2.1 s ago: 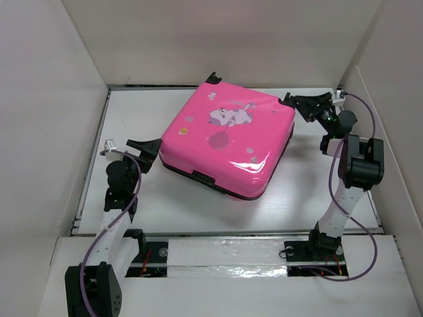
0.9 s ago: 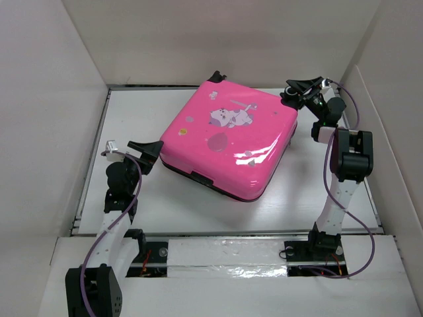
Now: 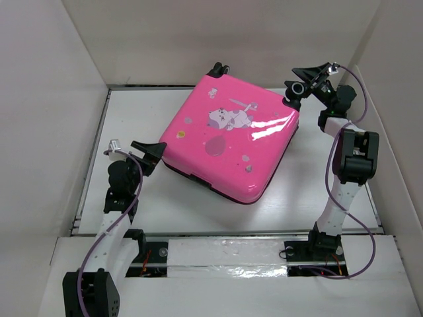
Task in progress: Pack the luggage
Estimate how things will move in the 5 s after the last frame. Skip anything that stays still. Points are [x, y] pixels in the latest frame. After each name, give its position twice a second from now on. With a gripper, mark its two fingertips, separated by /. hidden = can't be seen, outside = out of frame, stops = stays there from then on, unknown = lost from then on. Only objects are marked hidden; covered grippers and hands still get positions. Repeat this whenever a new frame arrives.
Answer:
pink hard-shell suitcase: [229, 138] [230, 138] [228, 137] [227, 135] [227, 135] [226, 135] [225, 135] [224, 134] [224, 134] [226, 132] [229, 127]
robot's left gripper: [156, 157]/[165, 143] [157, 155]/[166, 143] [155, 157]/[165, 145] [155, 129]/[156, 129] [209, 132]/[210, 132] [192, 186]/[194, 186] [199, 189]/[208, 186] [206, 187]/[213, 186] [210, 179]/[217, 179] [213, 172]/[222, 172] [217, 170]/[225, 170]
robot's right gripper: [294, 68]/[287, 80] [294, 70]/[287, 81] [293, 49]/[294, 56] [292, 99]/[292, 99] [284, 165]/[284, 165] [269, 186]/[272, 185] [261, 185]/[266, 182] [259, 180]/[266, 176] [260, 178]/[260, 178] [244, 196]/[244, 196] [234, 199]/[234, 199]

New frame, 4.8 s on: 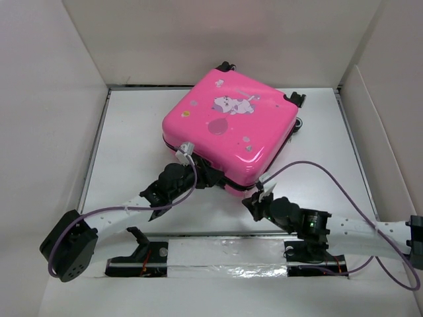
pink hard-shell suitcase: [229, 129] [228, 125] [226, 130] [228, 133] [259, 140] [266, 143] [266, 143] [265, 143] [252, 140] [246, 139] [247, 139]
robot's left gripper: [214, 171]/[223, 171] [208, 167]/[218, 166] [140, 123]/[149, 112] [155, 127]/[160, 116] [198, 147]/[206, 141] [201, 159]/[209, 154] [193, 140]/[206, 133] [191, 156]/[204, 151] [194, 170]/[206, 165] [191, 156]/[204, 152] [170, 148]/[183, 140]
robot's right gripper: [241, 203]/[241, 203] [218, 189]/[218, 189] [221, 199]/[221, 199] [222, 201]/[222, 201] [235, 199]/[235, 199] [178, 219]/[178, 219] [257, 147]/[257, 147] [313, 119]/[331, 125] [268, 96]/[281, 93] [245, 94]/[257, 88] [266, 156]/[266, 156]

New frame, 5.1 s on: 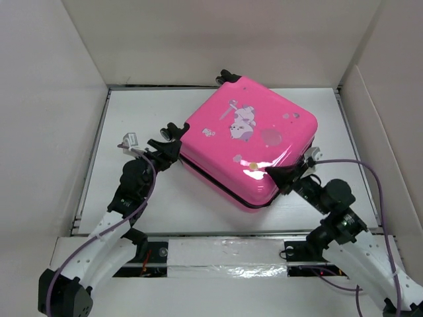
pink hard-shell suitcase: [247, 139] [247, 139] [247, 139] [245, 139] [231, 129] [229, 128] [229, 127] [229, 127] [229, 127] [229, 126] [233, 123]
robot's left gripper: [170, 148]/[180, 141] [222, 179]/[224, 180] [226, 200]/[228, 201] [248, 207]/[249, 208] [240, 192]/[242, 193] [236, 189]/[238, 190] [235, 189]/[237, 190] [235, 189]/[237, 189] [235, 189]/[237, 189] [236, 187]/[238, 187] [244, 183]/[246, 184]
robot's right gripper: [266, 165]/[266, 165] [266, 161]/[266, 161] [286, 153]/[286, 153] [290, 177]/[290, 177] [275, 161]/[275, 161] [264, 184]/[266, 184] [260, 190]/[265, 188] [256, 187]/[261, 185] [254, 188]/[258, 185] [253, 188]/[253, 188] [242, 192]/[242, 192]

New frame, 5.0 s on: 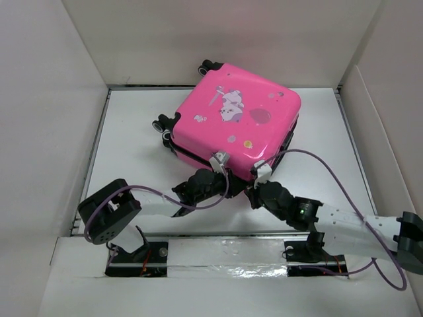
pink hard-shell suitcase: [233, 123] [231, 123] [232, 125] [232, 126] [232, 126] [230, 128] [246, 128] [253, 125] [256, 122] [260, 121] [260, 122]
robot's left gripper: [244, 183]/[246, 184] [189, 154]/[204, 151] [153, 132]/[162, 116] [158, 116]/[167, 100] [164, 110]/[168, 102] [157, 135]/[161, 127] [200, 161]/[206, 158] [210, 163]/[217, 162] [251, 173]/[258, 174] [191, 134]/[209, 130] [170, 115]/[192, 117]
robot's right gripper: [242, 192]/[242, 192] [230, 191]/[230, 191] [227, 194]/[227, 194] [227, 195]/[227, 195] [228, 195]/[228, 195] [255, 188]/[255, 188] [220, 196]/[220, 196] [232, 187]/[232, 187] [241, 187]/[241, 187] [249, 186]/[249, 186] [248, 187]/[248, 187]

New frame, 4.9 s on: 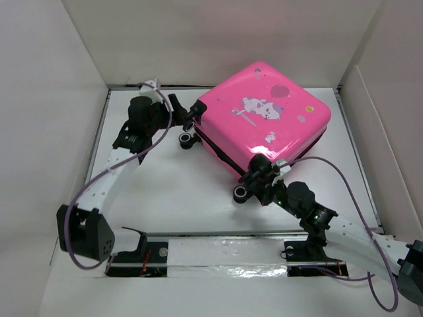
pink hard-shell suitcase: [260, 122] [260, 122] [260, 123] [260, 120] [248, 118] [239, 116] [242, 115] stops
robot's left gripper: [166, 114]/[187, 111] [173, 122]/[194, 129] [186, 122]/[195, 126] [191, 132]/[203, 135] [238, 174]/[242, 175] [252, 166]/[255, 168] [253, 168]/[266, 175] [272, 165]/[281, 170] [257, 160]/[273, 168] [163, 129]/[186, 125] [172, 130]/[193, 133]
robot's right gripper: [248, 187]/[248, 187] [248, 188]/[248, 188] [247, 189]/[247, 189] [264, 179]/[264, 179] [284, 159]/[284, 159] [258, 170]/[258, 170] [263, 169]/[263, 169] [271, 168]/[271, 168] [266, 165]/[266, 165] [258, 168]/[258, 168] [258, 169]/[258, 169]

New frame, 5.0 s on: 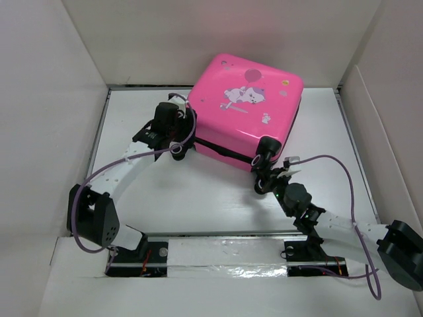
pink hard-shell suitcase: [242, 113] [245, 114] [251, 114] [257, 115] [254, 112] [250, 122] [251, 124] [252, 118] [253, 115] [252, 117] [251, 119]
robot's left gripper: [172, 129]/[193, 133] [183, 131]/[194, 134] [244, 154]/[256, 156] [214, 160]/[224, 161] [213, 181]/[214, 181] [208, 149]/[224, 152] [224, 177]/[235, 181] [235, 179]/[237, 180] [217, 170]/[224, 171] [210, 137]/[216, 138] [215, 155]/[220, 155]
robot's right gripper: [258, 169]/[258, 169] [260, 168]/[260, 168] [249, 165]/[249, 165] [215, 170]/[215, 170] [201, 147]/[201, 147] [235, 180]/[235, 180] [240, 181]/[240, 181] [220, 175]/[220, 175] [212, 163]/[212, 163] [215, 171]/[215, 171] [212, 172]/[212, 172]

